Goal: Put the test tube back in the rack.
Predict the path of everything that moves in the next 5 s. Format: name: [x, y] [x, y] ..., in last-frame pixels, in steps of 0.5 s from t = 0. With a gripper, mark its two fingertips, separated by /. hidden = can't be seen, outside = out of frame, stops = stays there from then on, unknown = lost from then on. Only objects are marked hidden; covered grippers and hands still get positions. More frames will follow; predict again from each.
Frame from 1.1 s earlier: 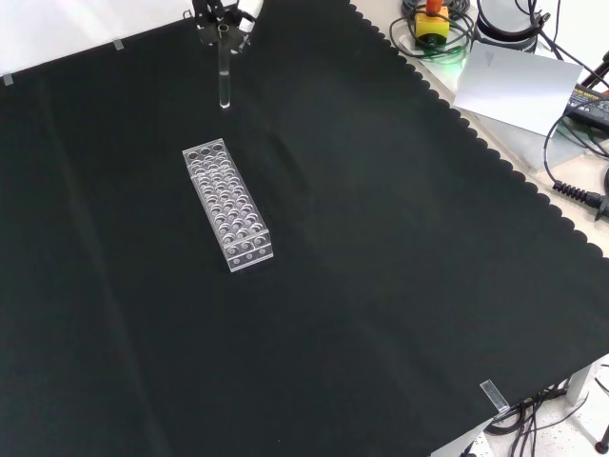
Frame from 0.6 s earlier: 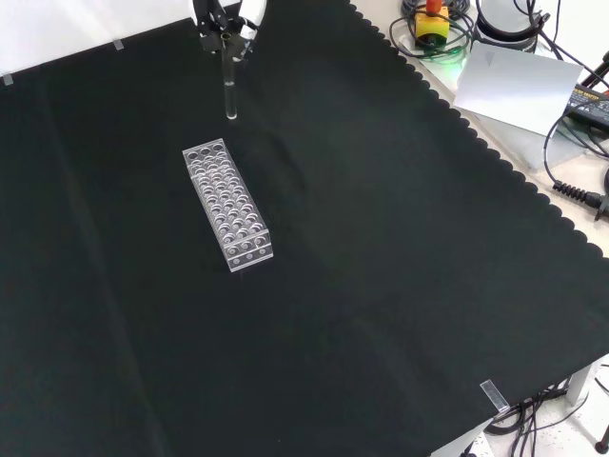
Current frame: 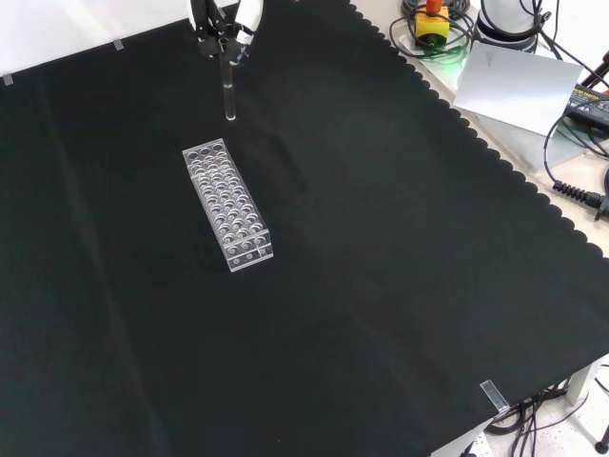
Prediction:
clear test tube: [226, 79] [227, 98] [228, 117] [228, 133] [226, 136] [226, 138] [226, 140] [224, 143] [223, 146] [224, 154] [228, 161]
black and white robot gripper: [215, 51]/[235, 55] [215, 72]/[235, 75] [215, 92]/[234, 95] [215, 109]/[234, 112] [213, 114]/[232, 116] [212, 115]/[231, 118] [211, 118]/[231, 121] [210, 121]/[230, 124] [210, 126]/[229, 129] [211, 134]/[230, 136] [215, 142]/[234, 145]

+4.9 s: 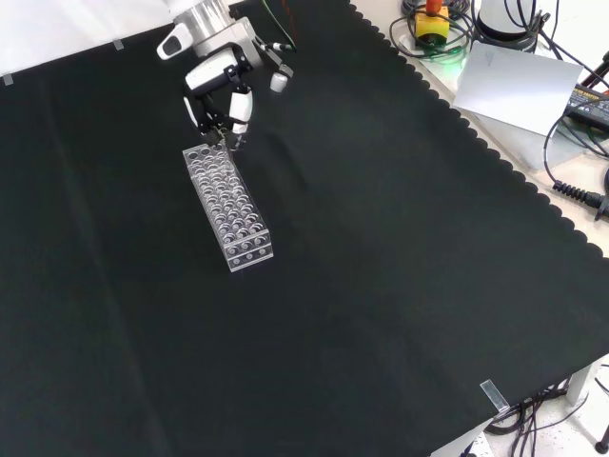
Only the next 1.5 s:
black and white robot gripper: [214, 141]/[233, 144] [220, 149]/[238, 151] [210, 150]/[235, 150] [179, 145]/[229, 146]

